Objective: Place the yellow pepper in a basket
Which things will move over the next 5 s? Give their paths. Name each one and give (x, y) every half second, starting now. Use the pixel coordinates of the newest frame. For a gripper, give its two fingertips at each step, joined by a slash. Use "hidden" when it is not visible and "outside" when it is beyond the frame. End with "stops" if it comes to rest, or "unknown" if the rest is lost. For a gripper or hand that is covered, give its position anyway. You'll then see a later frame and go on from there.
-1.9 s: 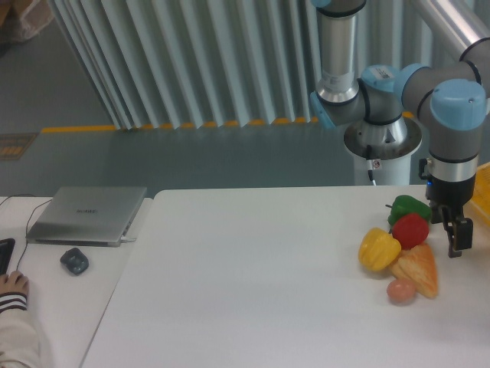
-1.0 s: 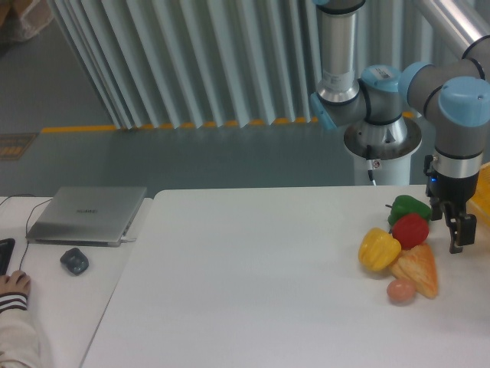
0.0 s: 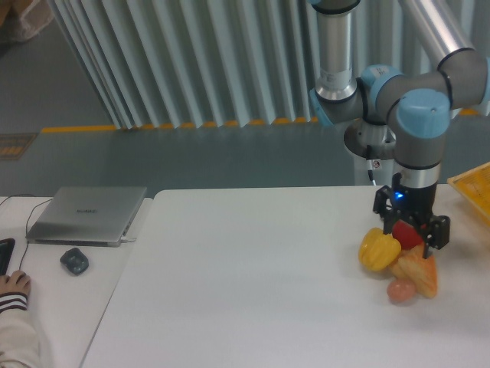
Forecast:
yellow bell pepper: (379, 250) (379, 250) (379, 250) (379, 250) (379, 250) (379, 250) (379, 250) (380, 250) (382, 253) (385, 256) (386, 257)
gripper: (427, 255)/(389, 234) (406, 265)/(368, 246) (387, 269)/(358, 246) (401, 255)/(374, 231) (387, 254)/(363, 229) (391, 253)/(367, 228) (391, 253)/(366, 229) (391, 256)/(367, 231) (389, 261)/(366, 236) (387, 260)/(371, 242) (386, 261)/(371, 245)

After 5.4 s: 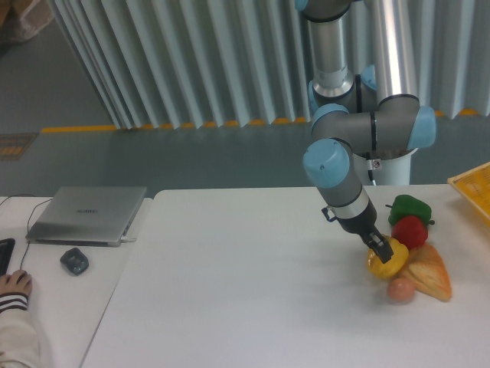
yellow bell pepper: (387, 258) (388, 258) (388, 258) (388, 258) (387, 259) (396, 256) (419, 248) (441, 240) (471, 232) hidden hidden
gripper: (389, 263)/(365, 238) (400, 259)/(374, 236) (404, 258)/(376, 237) (402, 260)/(375, 238) (401, 262)/(376, 242) (397, 260)/(380, 246) (392, 255)/(376, 239) (449, 247)/(433, 228) (484, 243)/(471, 222) outside outside

